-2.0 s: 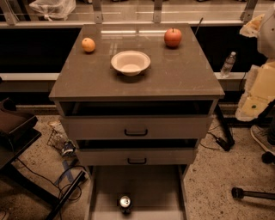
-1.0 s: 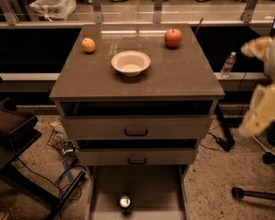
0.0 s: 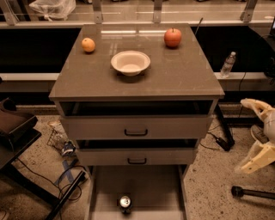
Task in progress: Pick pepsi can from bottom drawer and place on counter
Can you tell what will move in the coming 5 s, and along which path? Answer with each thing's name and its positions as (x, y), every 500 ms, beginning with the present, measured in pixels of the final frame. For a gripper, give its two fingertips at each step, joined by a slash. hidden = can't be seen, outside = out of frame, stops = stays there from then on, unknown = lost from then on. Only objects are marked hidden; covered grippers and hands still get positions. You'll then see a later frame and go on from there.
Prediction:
robot gripper: (241, 102)/(236, 171) (238, 103)/(233, 172) (225, 120)/(218, 183) (211, 136)/(204, 192) (201, 152)/(194, 202) (196, 155)/(189, 203) (185, 155)/(177, 200) (176, 164)/(170, 207) (168, 173)/(163, 214) (151, 176)/(149, 216) (135, 178)/(136, 218)

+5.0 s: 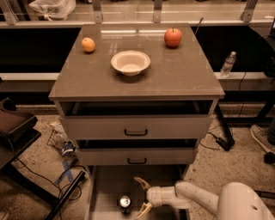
blue pepsi can: (125, 205) (125, 205) (125, 205) (125, 205) (125, 205) (124, 207) (122, 209) (124, 206) (137, 197) (152, 184) (157, 177)
robot gripper: (135, 178)/(136, 218) (131, 179)/(132, 218) (128, 179)/(128, 218) (126, 181)/(128, 218) (125, 186)/(128, 218) (120, 192)/(122, 218) (115, 199)/(117, 216) (117, 196)/(118, 212) (130, 187)/(130, 203) (144, 174)/(145, 190) (149, 166)/(150, 183)

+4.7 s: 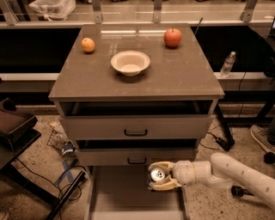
blue pepsi can: (157, 179) (157, 176) (160, 164) (167, 142) (177, 110) (187, 84) (189, 66) (189, 58) (189, 62) stops
robot gripper: (149, 168)/(150, 185) (149, 165)/(150, 182) (152, 151)/(152, 168) (157, 126)/(157, 143) (168, 92)/(165, 108) (179, 65)/(173, 78) (182, 47)/(176, 58) (182, 41)/(177, 49) (183, 46)/(178, 53) (184, 50)/(179, 56) (184, 51)/(179, 57)

